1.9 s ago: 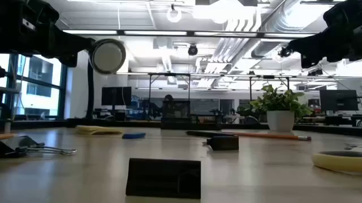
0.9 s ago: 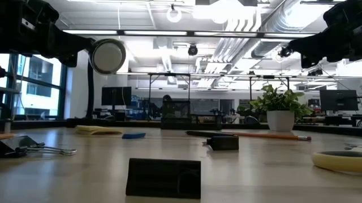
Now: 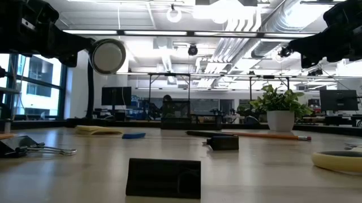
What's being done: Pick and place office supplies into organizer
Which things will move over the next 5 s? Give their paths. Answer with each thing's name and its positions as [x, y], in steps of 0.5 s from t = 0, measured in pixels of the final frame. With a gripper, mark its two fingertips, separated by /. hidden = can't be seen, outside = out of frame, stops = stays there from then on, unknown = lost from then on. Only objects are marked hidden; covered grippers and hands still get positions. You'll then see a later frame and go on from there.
robot's left gripper: [90, 34]/[90, 34] [90, 34]/[90, 34] [90, 34]/[90, 34] [90, 16]/[90, 16] [89, 12]/[89, 12] outside outside outside outside outside outside
robot's right gripper: [290, 46]/[290, 46] [290, 46]/[290, 46] [290, 46]/[290, 46] [290, 45]/[290, 45] [290, 45]/[290, 45] [290, 46]/[290, 46] [288, 45]/[288, 45] [289, 35]/[289, 35] [278, 41]/[277, 42] [256, 57]/[256, 61] [268, 92]/[270, 94]

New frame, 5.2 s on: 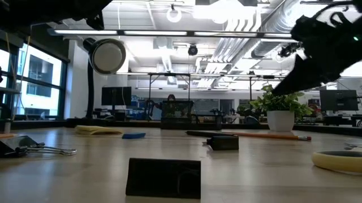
orange pencil: [266, 136] [266, 136] [265, 136] [265, 135] [258, 130] [226, 99] [202, 74] [192, 77] [192, 86] [190, 88] [188, 92]
robot's right gripper: [273, 94]/[276, 95] [285, 125]/[289, 122] [294, 139]/[297, 137] [293, 139]/[293, 139] [287, 130]/[287, 130] [258, 86]/[258, 86] [222, 61]/[222, 61] [210, 70]/[210, 70] [208, 74]/[208, 74] [206, 77]/[206, 76] [204, 83]/[204, 83]

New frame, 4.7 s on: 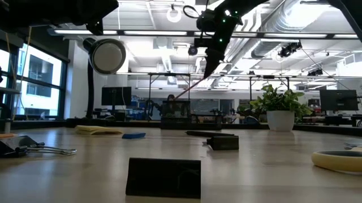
orange pencil: [188, 90] [187, 94] [187, 94] [187, 94] [185, 99] [184, 103] [183, 104] stops
robot's left gripper: outside outside outside outside outside outside outside outside outside outside [120, 3]/[120, 3]
robot's right gripper: [205, 79]/[205, 79] [204, 83]/[204, 82] [203, 82]/[203, 82] [203, 82]/[203, 82] [202, 82]/[203, 81] [215, 94]/[216, 94] [203, 98]/[205, 98] [200, 95]/[201, 95] [200, 82]/[201, 82] [196, 84]/[196, 84] [201, 74]/[202, 74]

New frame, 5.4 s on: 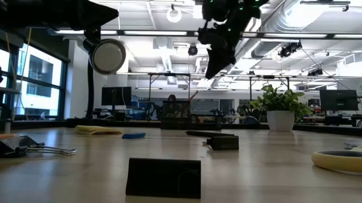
black pen: [210, 134] [210, 134] [210, 134] [212, 134] [214, 134] [214, 134] [207, 134] [199, 114] [194, 88] [194, 79] [187, 89]
robot's left gripper: [118, 4]/[118, 4] [118, 6]/[118, 6] [121, 3]/[121, 3] [125, 12]/[125, 12] [124, 20]/[124, 20] [124, 21]/[124, 21] [123, 20]/[123, 20] [121, 16]/[121, 16] [120, 17]/[120, 17] [120, 19]/[120, 19] [120, 20]/[120, 20]
robot's right gripper: [207, 79]/[208, 79] [211, 98]/[213, 99] [217, 119]/[220, 119] [221, 140]/[223, 139] [224, 129]/[225, 129] [235, 137]/[239, 133] [233, 142]/[234, 142] [222, 119]/[222, 119] [209, 81]/[209, 80] [210, 72]/[210, 72] [201, 82]/[200, 82]

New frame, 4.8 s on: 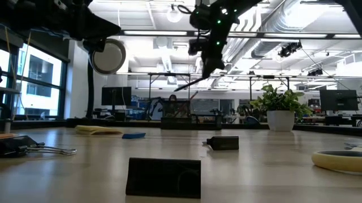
black pen: [191, 84] [182, 96] [179, 106] [176, 111] stops
robot's left gripper: [120, 20]/[120, 20] [119, 23]/[119, 23] [119, 23]/[119, 23] [119, 24]/[119, 24] [118, 26]/[118, 26] [112, 35]/[112, 35] [108, 37]/[108, 37] [112, 51]/[112, 51] [108, 93]/[110, 90] [110, 102]/[113, 100] [95, 115]/[99, 112]
robot's right gripper: [203, 79]/[203, 79] [195, 89]/[195, 88] [194, 94]/[194, 94] [191, 81]/[190, 79] [192, 62]/[193, 62] [179, 57]/[180, 58] [193, 83]/[194, 83] [214, 100]/[214, 101] [207, 91]/[208, 92] stops

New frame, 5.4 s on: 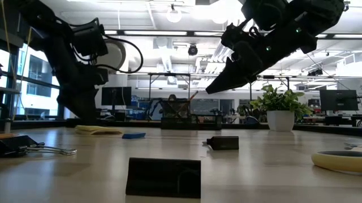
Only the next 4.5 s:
yellow sticky note pad: [98, 130] [98, 131] [105, 131] [111, 132] [116, 132] [122, 132] [126, 132] [126, 132] [125, 130] [124, 128]
robot's left gripper: [90, 117]/[94, 115] [86, 124]/[91, 120] [96, 124]/[100, 119] [102, 125]/[105, 118] [107, 125]/[110, 118] [112, 122]/[114, 115] [114, 125]/[117, 118] [118, 125]/[121, 118] stops
robot's right gripper: [207, 91]/[207, 92] [205, 89]/[205, 89] [195, 92]/[196, 93] [186, 99]/[188, 101] [165, 107]/[165, 104] [151, 129]/[150, 123] [150, 136]/[147, 129] [150, 138]/[147, 131] [146, 136]/[143, 130] [144, 133]/[144, 131]

